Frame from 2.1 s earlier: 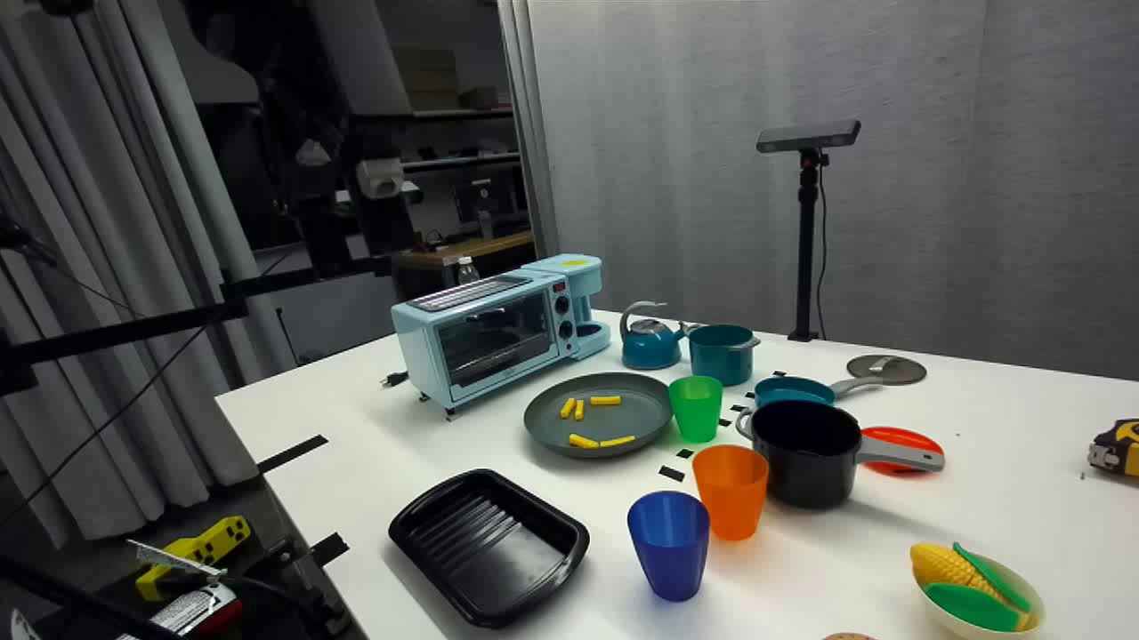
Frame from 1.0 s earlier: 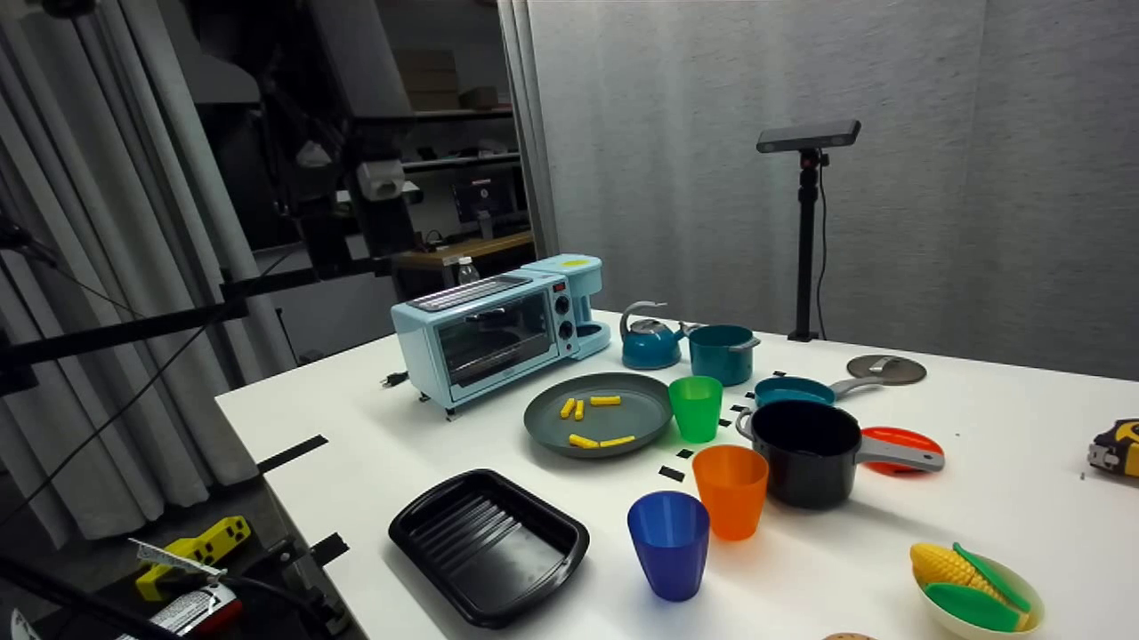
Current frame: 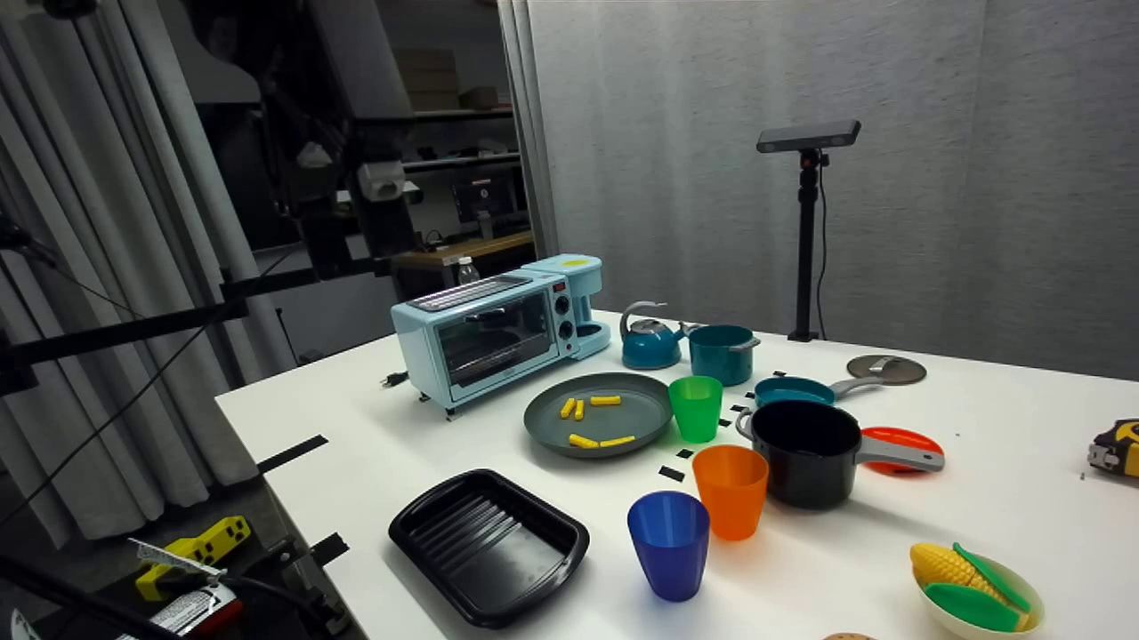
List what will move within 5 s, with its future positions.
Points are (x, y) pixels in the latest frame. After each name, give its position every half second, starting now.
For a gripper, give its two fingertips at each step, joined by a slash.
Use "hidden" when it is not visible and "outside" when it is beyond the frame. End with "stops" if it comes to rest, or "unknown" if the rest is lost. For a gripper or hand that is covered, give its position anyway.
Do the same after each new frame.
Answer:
gripper: (393, 248)/(340, 274) (476, 256)/(411, 274) (529, 266)/(470, 273) (530, 268)/(473, 275) (533, 288)/(481, 292) (555, 302)/(515, 301) (563, 304)/(524, 303) (571, 330)/(538, 325) (579, 340)/(556, 332) stops

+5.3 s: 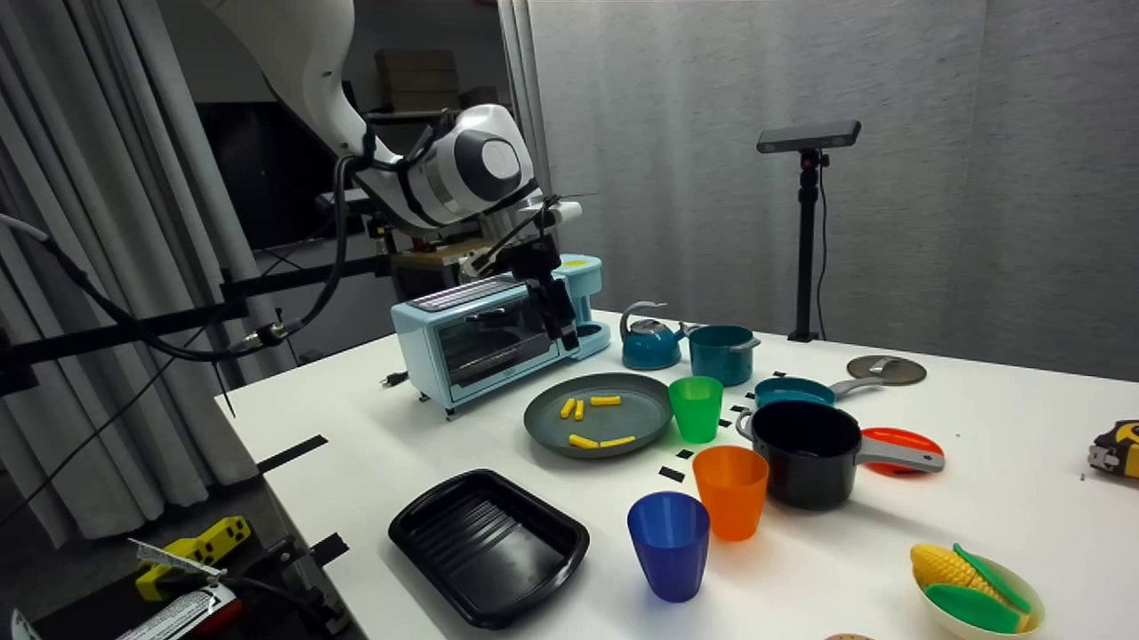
yellow toy fry: (605, 400) (605, 400) (605, 400) (605, 400) (605, 400) (605, 400) (605, 400) (607, 402) (617, 396) (632, 384) (653, 370)
gripper: (574, 346)/(559, 337) (595, 367)/(587, 355) (610, 377)/(604, 363) (627, 386)/(622, 370) (615, 392)/(612, 376) (608, 395)/(604, 379) (604, 407)/(601, 390) (606, 407)/(604, 394) (615, 402)/(615, 399) (640, 384)/(639, 382) (657, 372)/(657, 370)

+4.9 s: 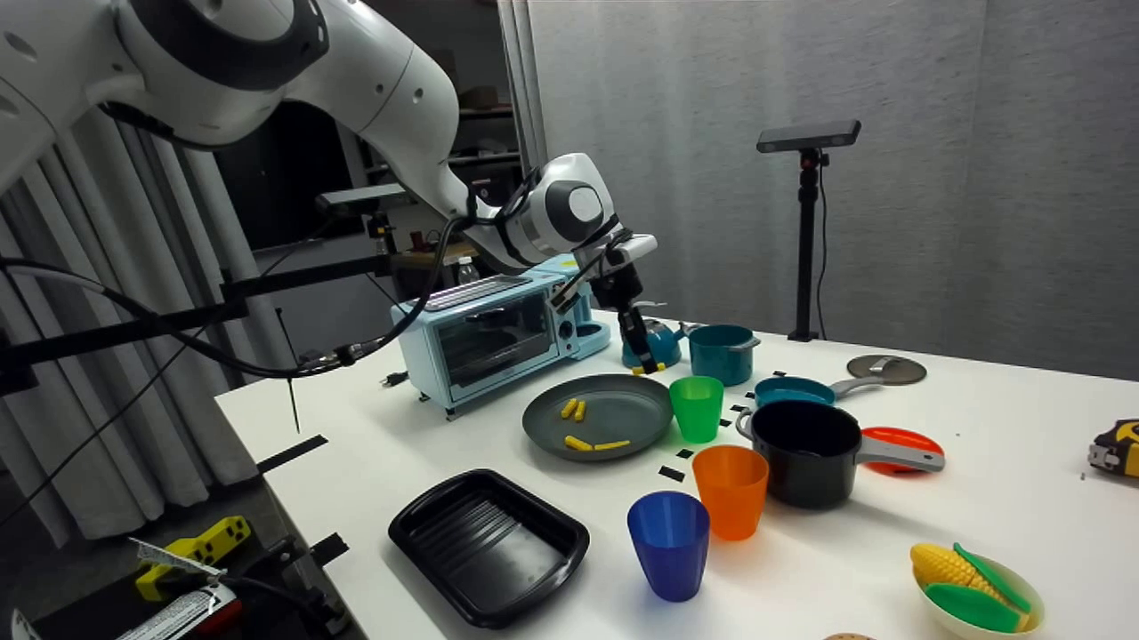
yellow toy fry: (648, 368) (667, 374) (679, 363) (684, 367) (691, 374) hidden hidden hidden hidden hidden hidden
gripper: (654, 371)/(653, 368) (673, 377)/(673, 375) (684, 364)/(684, 362) (690, 370)/(690, 367) (697, 379)/(697, 376) (696, 382)/(696, 375) (690, 378)/(690, 363) (661, 370)/(658, 356) (629, 366)/(616, 354) (605, 376)/(583, 366) (602, 389)/(574, 380)

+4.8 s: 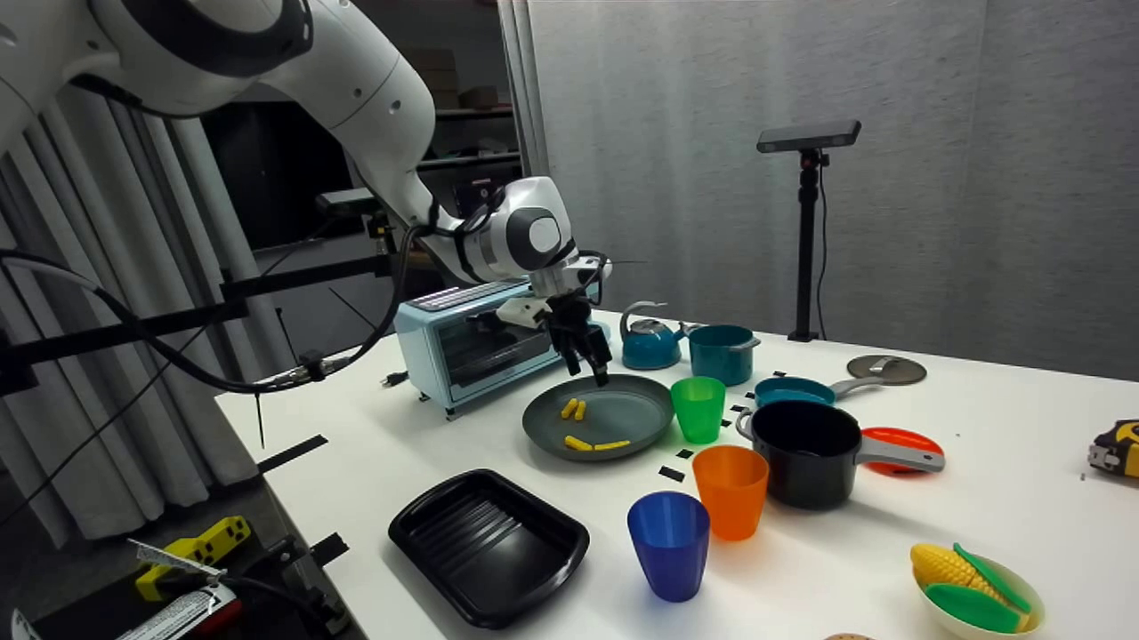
yellow toy fry: (568, 407) (568, 407) (568, 407) (568, 408) (569, 408) (581, 400) (610, 380) (637, 368) (658, 370) (669, 376) (685, 386)
yellow toy fry: (578, 409) (578, 409) (578, 409) (577, 409) (576, 409) (588, 402) (616, 382) (642, 370) (664, 372) (674, 378) (690, 388)
gripper: (604, 383)/(578, 373) (597, 398)/(567, 389) (598, 404)/(566, 396) (591, 409)/(567, 403) (586, 408)/(576, 406) (599, 404)/(590, 401) (630, 380)/(620, 378) (657, 368)/(648, 365) (681, 370)/(673, 367) (691, 375)/(683, 372) (707, 388)/(698, 384)

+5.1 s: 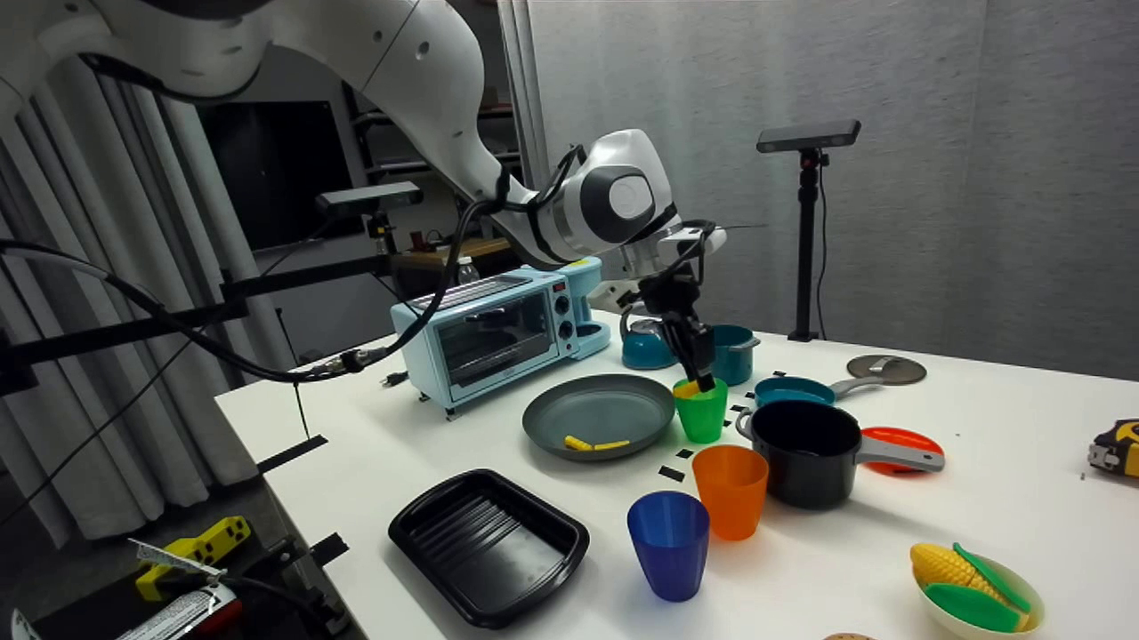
gripper: (709, 389)/(700, 385) (711, 384)/(702, 380) (706, 372)/(698, 368) (708, 376)/(699, 373) (715, 380)/(690, 370) (714, 370)/(686, 360) (686, 354)/(660, 345) (651, 373)/(625, 363) (629, 398)/(603, 386) (620, 428)/(595, 414) (616, 440)/(591, 425)

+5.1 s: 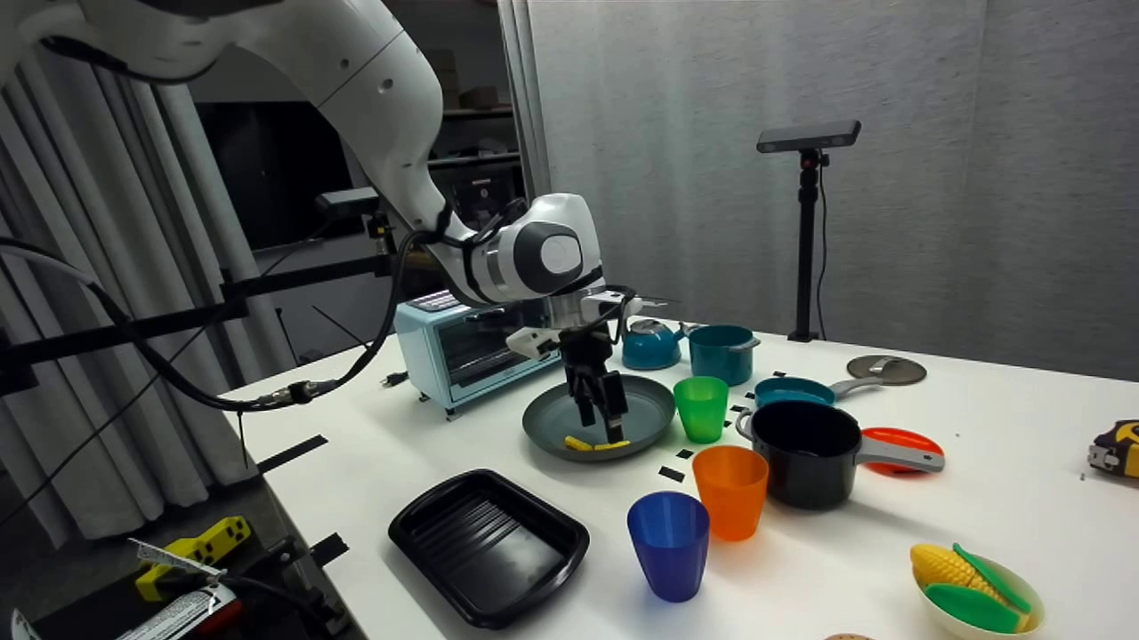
yellow toy fry: (610, 444) (610, 444) (609, 445) (607, 446) (595, 443) (593, 438) (619, 433) (639, 398) (657, 359) stops
gripper: (616, 440)/(591, 425) (617, 443)/(592, 428) (621, 441)/(596, 425) (625, 450)/(600, 432) (607, 444)/(590, 431) (606, 437)/(601, 434) (631, 437)/(626, 433) (662, 393)/(657, 390) (671, 359)/(665, 357) (673, 362)/(667, 359) (677, 369)/(672, 366)

